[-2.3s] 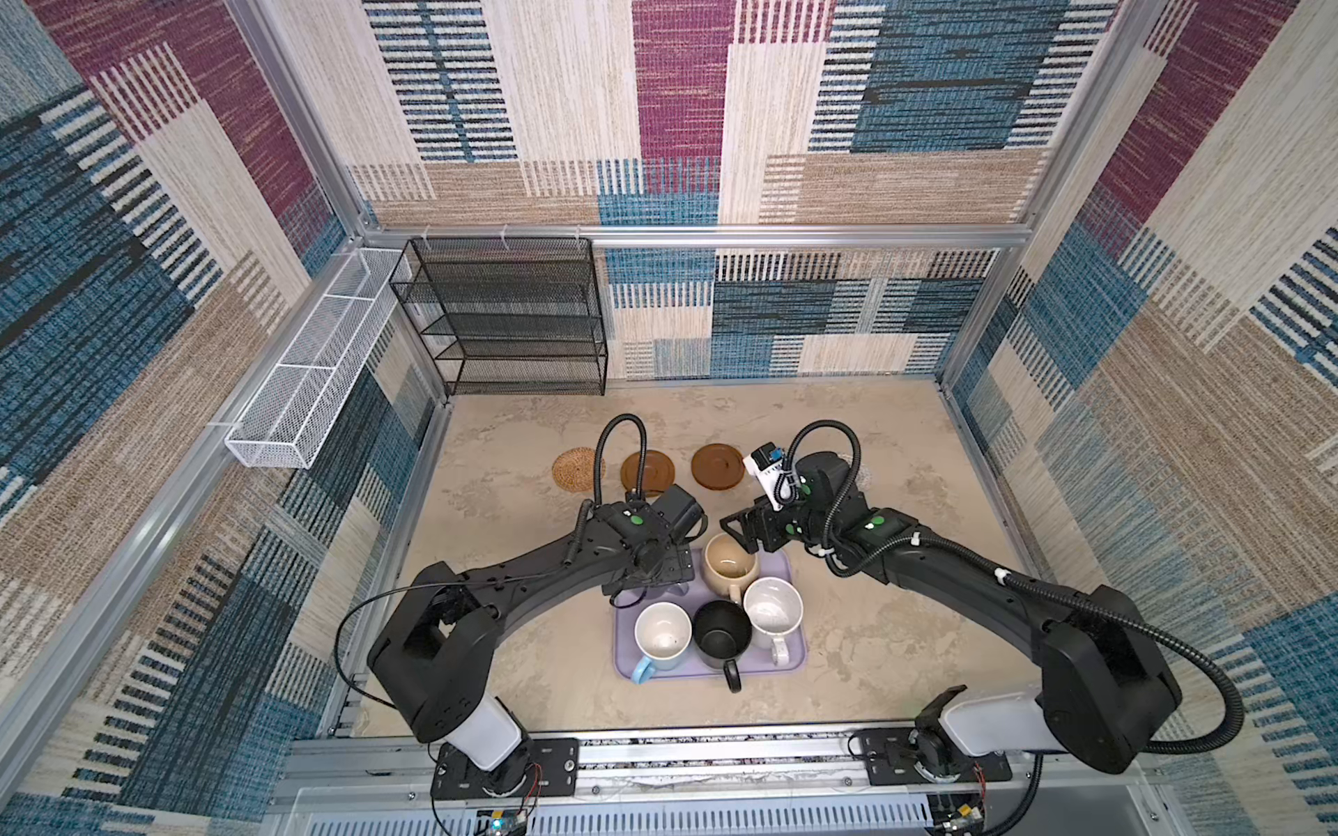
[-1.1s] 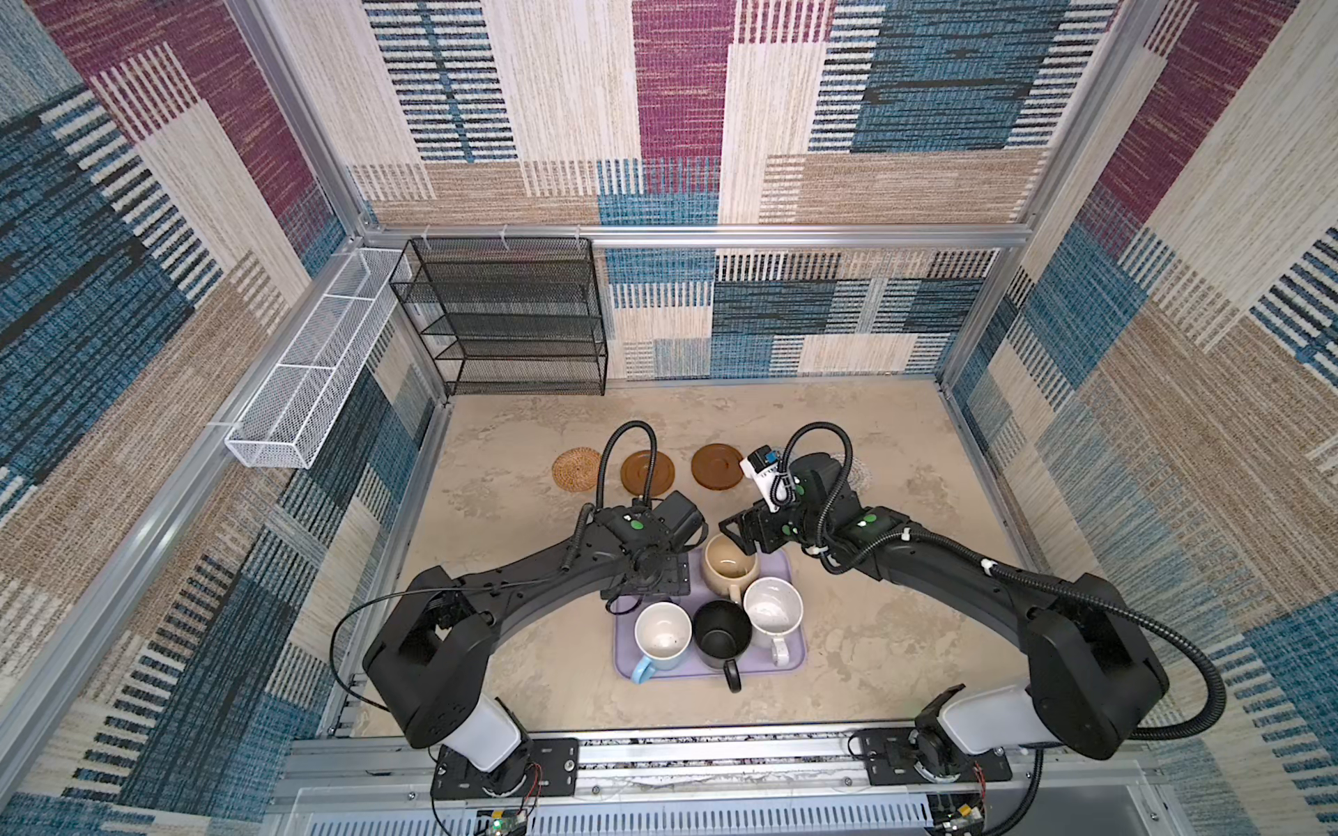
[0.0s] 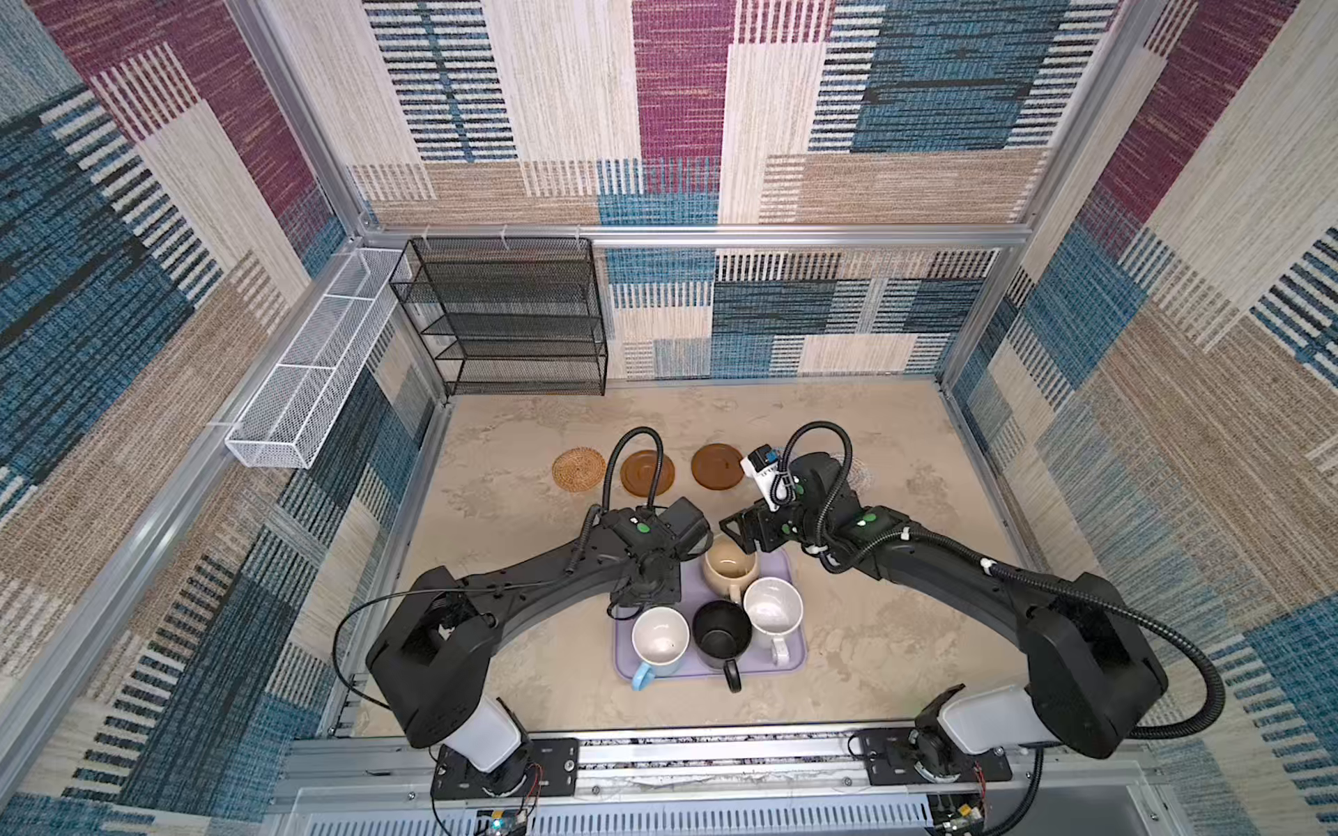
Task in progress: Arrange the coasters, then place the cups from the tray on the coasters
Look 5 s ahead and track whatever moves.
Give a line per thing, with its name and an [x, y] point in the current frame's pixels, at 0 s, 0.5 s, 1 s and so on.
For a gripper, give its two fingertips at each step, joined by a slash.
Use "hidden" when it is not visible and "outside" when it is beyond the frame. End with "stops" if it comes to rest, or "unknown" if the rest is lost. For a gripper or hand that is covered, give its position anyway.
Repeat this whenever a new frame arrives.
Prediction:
robot's left gripper: [637, 594]/[660, 593] [644, 593]/[650, 593] [644, 592]/[651, 592] [647, 584]/[654, 585] [642, 544]/[649, 545] [592, 490]/[599, 490] [565, 462]/[572, 462] [571, 465]/[577, 465] [571, 471]/[578, 471] [569, 475]/[580, 474] [541, 462]/[593, 455]
robot's right gripper: [721, 526]/[754, 507] [721, 526]/[755, 507] [721, 525]/[755, 507] [723, 523]/[756, 504] [698, 518]/[729, 491] [658, 475]/[689, 454] [639, 468]/[670, 452] [638, 471]/[670, 455] [642, 475]/[676, 459] [644, 474]/[678, 458] [659, 470]/[698, 454]

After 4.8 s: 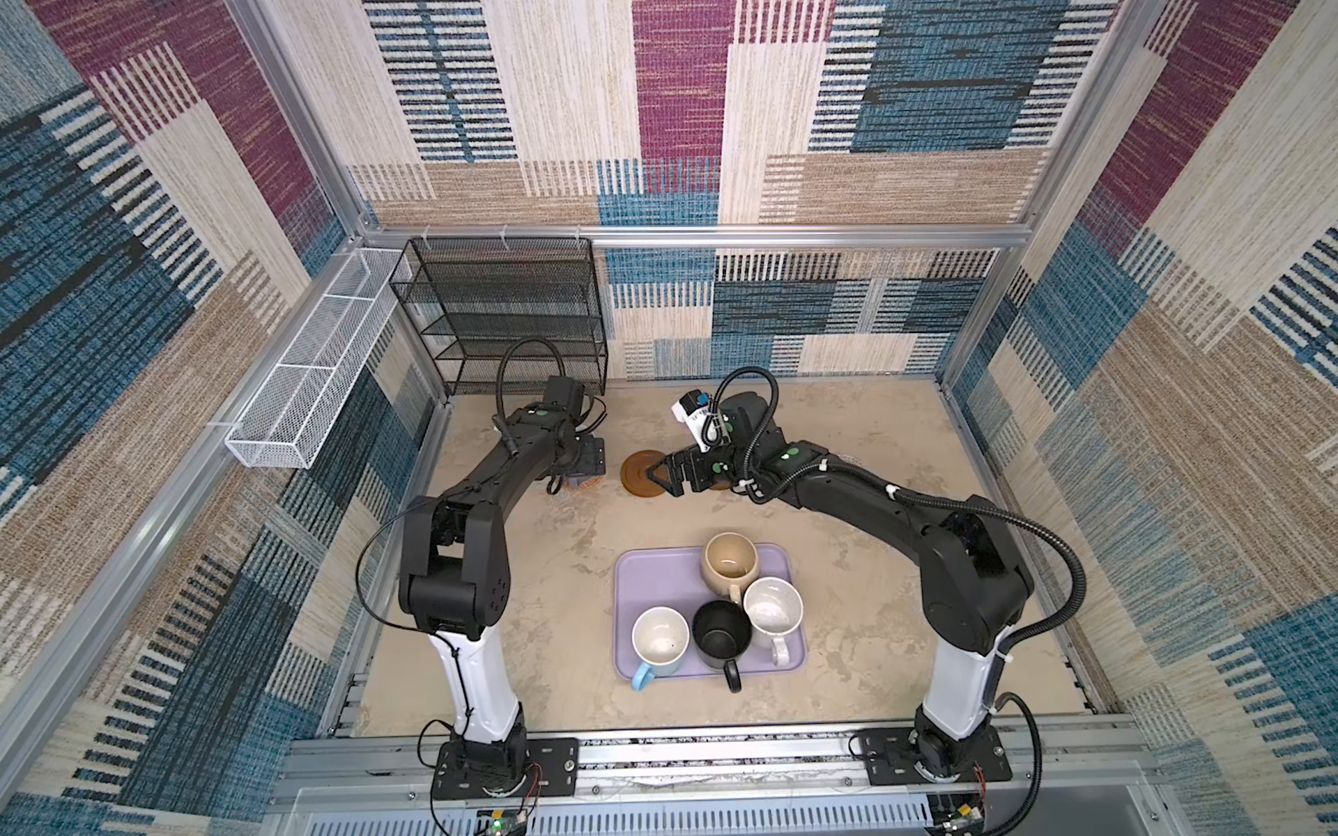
robot's left gripper: [552, 469]/[596, 465] [553, 470]/[604, 455] [642, 520]/[682, 512] [656, 537]/[695, 531] [659, 543]/[699, 537] stops
robot's right gripper: [647, 474]/[683, 458] [692, 494]/[737, 477] [723, 564]/[772, 542] [721, 579]/[768, 557] [715, 581]/[760, 560] [715, 582]/[750, 564] [722, 582]/[747, 567] [717, 567]/[747, 551] [698, 578]/[747, 562] [708, 581]/[741, 571] [717, 575]/[737, 568]

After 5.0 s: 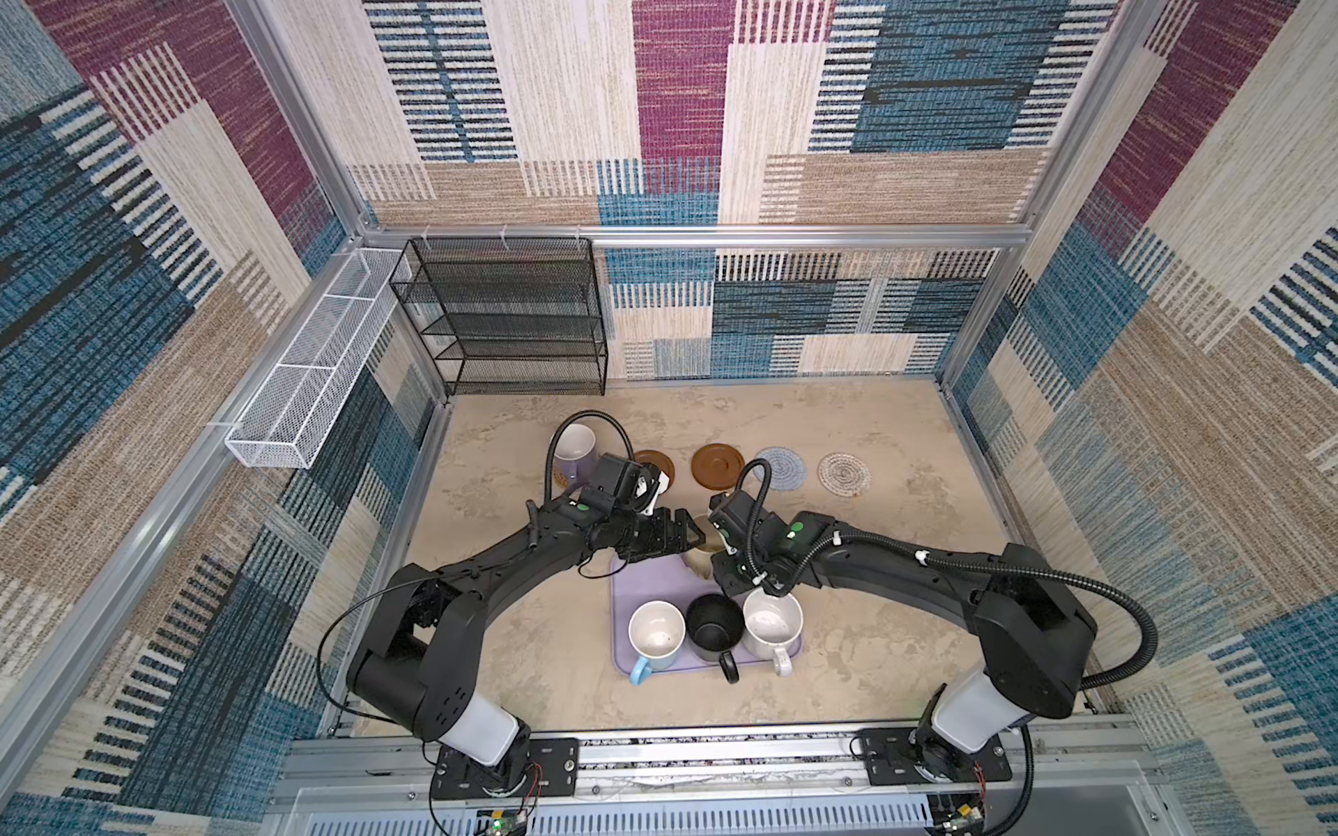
tan mug: [713, 552] [713, 550] [713, 535] [701, 498] [674, 465] [654, 449] [649, 455] stops
robot's left gripper: [668, 548]/[705, 540] [668, 545]/[705, 538] [665, 545]/[702, 538] [648, 508]/[688, 498] [593, 496]/[632, 474] [590, 499]/[627, 475] [595, 502]/[631, 478] [598, 506]/[632, 482] [599, 508]/[632, 485] [595, 503]/[628, 482] [610, 544]/[648, 532]
robot's right gripper: [717, 575]/[737, 568] [726, 576]/[734, 572] [726, 568]/[735, 564] [717, 541]/[726, 537] [683, 480]/[692, 478] [656, 464]/[664, 462] [658, 479]/[667, 476] [650, 479]/[668, 474] [639, 491]/[657, 486] [639, 489]/[685, 477] [696, 520]/[744, 503]

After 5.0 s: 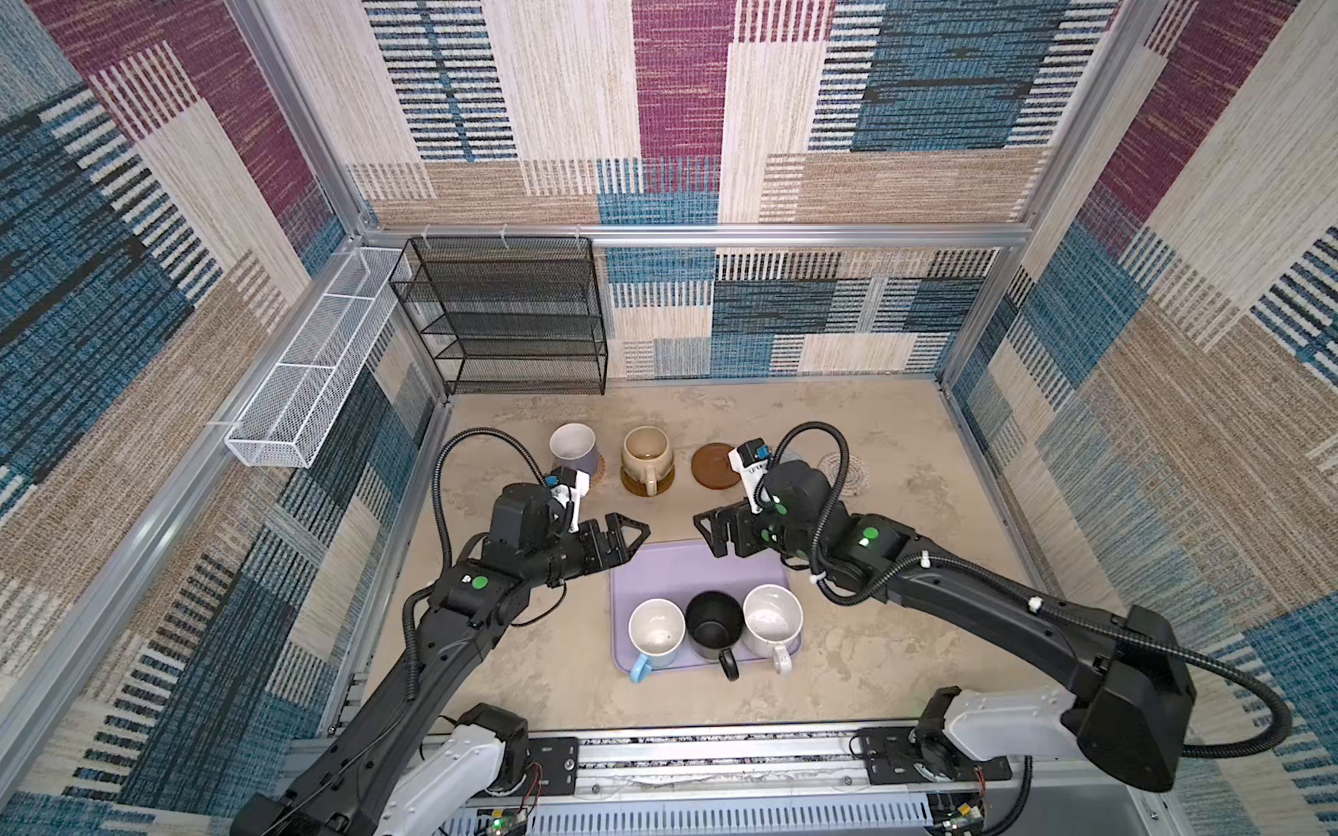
light blue mug with white interior: [654, 633] [654, 633] [654, 632] [652, 621] [649, 603] [646, 585] hidden hidden hidden hidden hidden
robot's left gripper: [610, 544]/[648, 532] [623, 627]/[673, 636] [625, 656]/[668, 675] [634, 659]/[653, 668] [635, 654]/[643, 657] [631, 616]/[639, 617] [652, 543]/[660, 545] [702, 486]/[710, 487] [716, 473]/[723, 473] stops
robot's right gripper: [696, 520]/[744, 503] [715, 577]/[748, 542] [723, 596]/[754, 559] [726, 602]/[757, 566] [718, 615]/[741, 575] [713, 578]/[739, 542] [729, 521]/[757, 494] [762, 474]/[795, 469] stops

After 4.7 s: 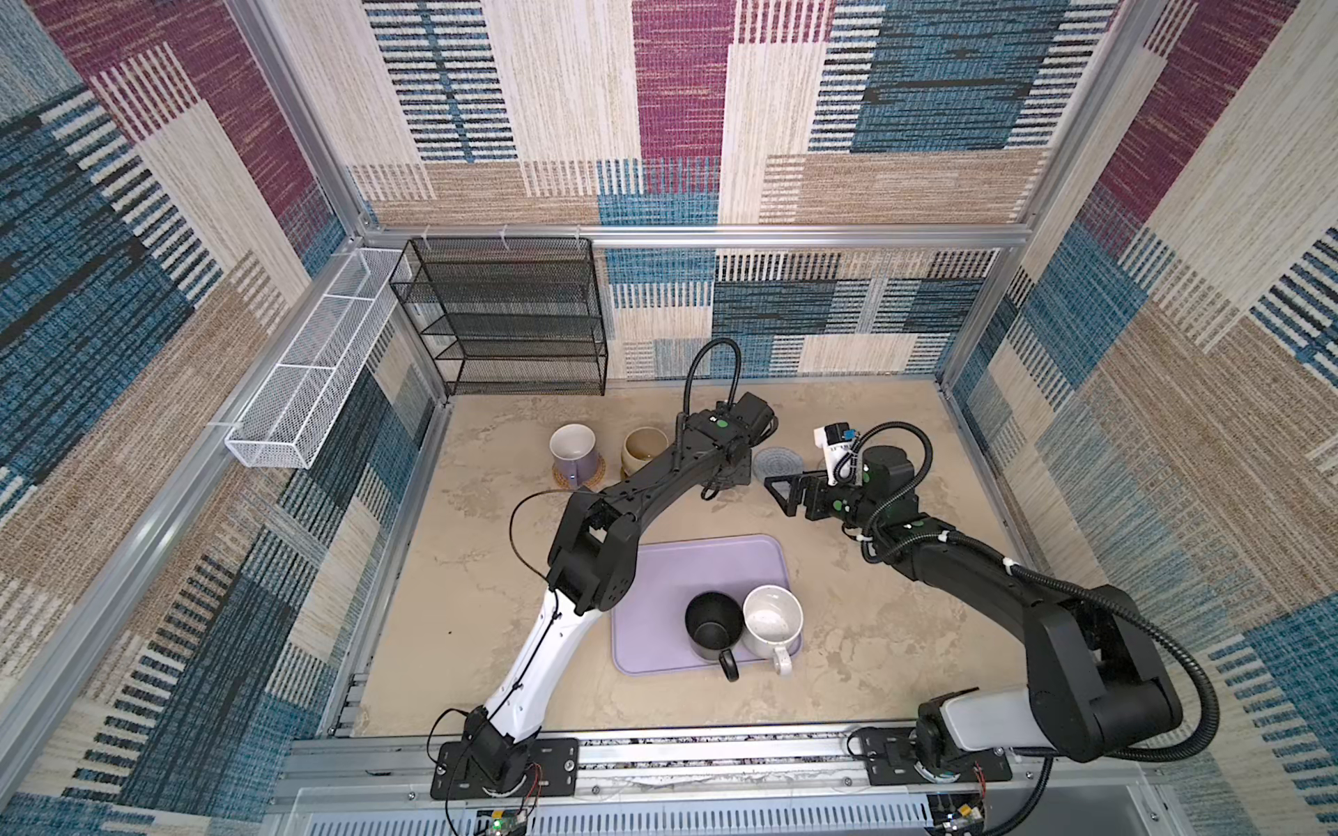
black mug: [715, 627] [715, 627] [715, 627] [715, 627] [715, 627] [715, 627] [715, 627] [710, 623] [705, 619] [699, 608] [702, 573]
robot's left gripper: [717, 473]/[724, 474] [713, 474]/[732, 474] [694, 468]/[736, 468] [648, 493]/[703, 492] [612, 549]/[665, 547] [635, 573]/[680, 575] [647, 580]/[689, 585] [650, 581]/[691, 586] [637, 574]/[680, 577] [627, 575]/[670, 577] [631, 568]/[671, 570]
robot's right gripper: [767, 481]/[802, 476] [766, 482]/[801, 477] [770, 479]/[806, 475] [781, 482]/[819, 482] [781, 501]/[817, 498] [737, 594]/[773, 575] [728, 662]/[754, 645] [720, 670]/[741, 657] [709, 655]/[725, 646] [706, 648]/[714, 643] [706, 610]/[714, 605]

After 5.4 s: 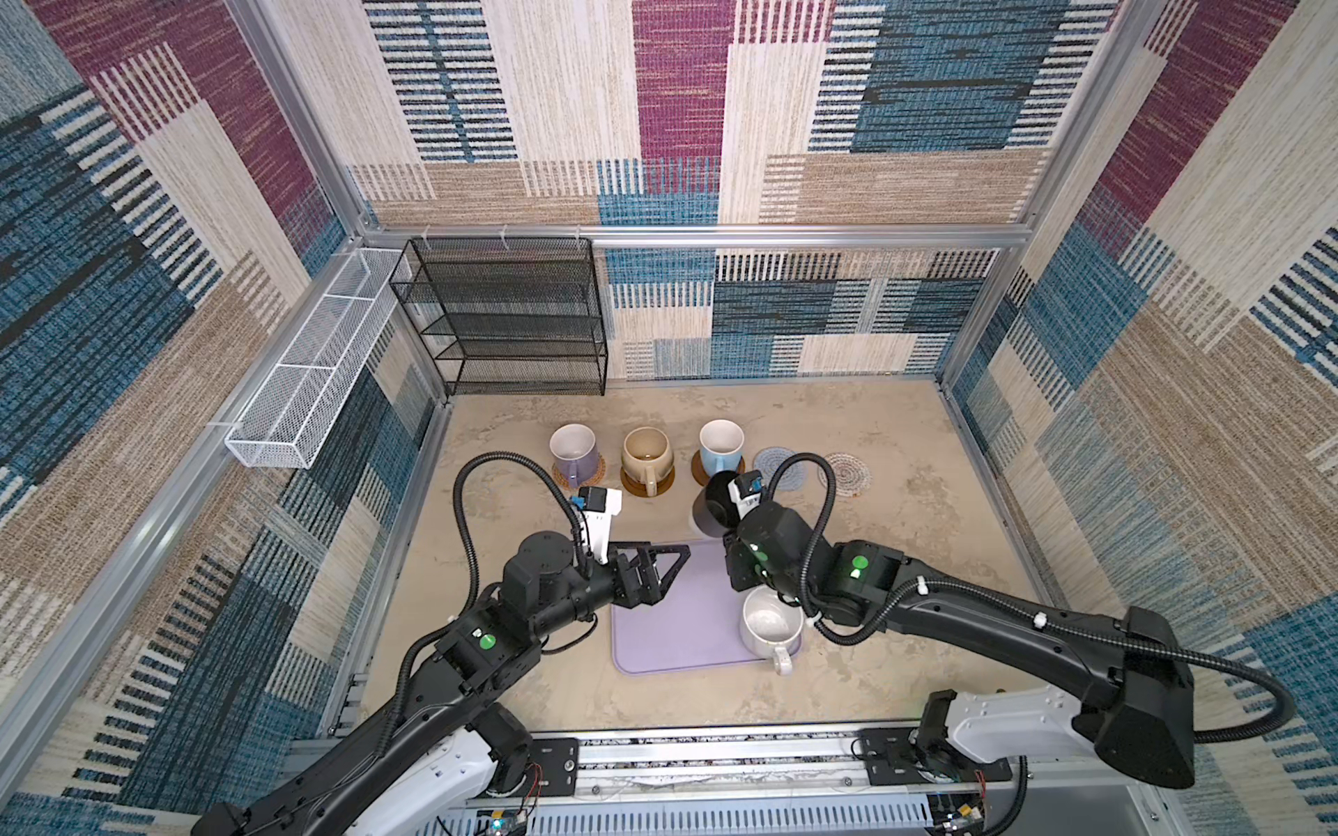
black mug: [723, 506] [777, 458] [797, 436] [792, 439] [785, 442] stops
robot's left gripper: [650, 546]/[687, 549] [692, 511]/[734, 510] [708, 486]/[754, 480] [708, 484]/[755, 478] [710, 488]/[758, 482] [709, 493]/[757, 487] [709, 496]/[756, 489] [709, 500]/[755, 493] [702, 504]/[748, 496] [698, 517]/[741, 512] [697, 551]/[737, 551]
robot's right gripper: [725, 541]/[734, 538] [789, 480]/[798, 480] [798, 461]/[806, 461] [791, 470]/[799, 470] [787, 464]/[795, 464] [782, 469]/[790, 468] [782, 471]/[790, 470] [782, 470]/[790, 470] [772, 458]/[800, 458] [777, 462]/[830, 462] [778, 541]/[830, 534]

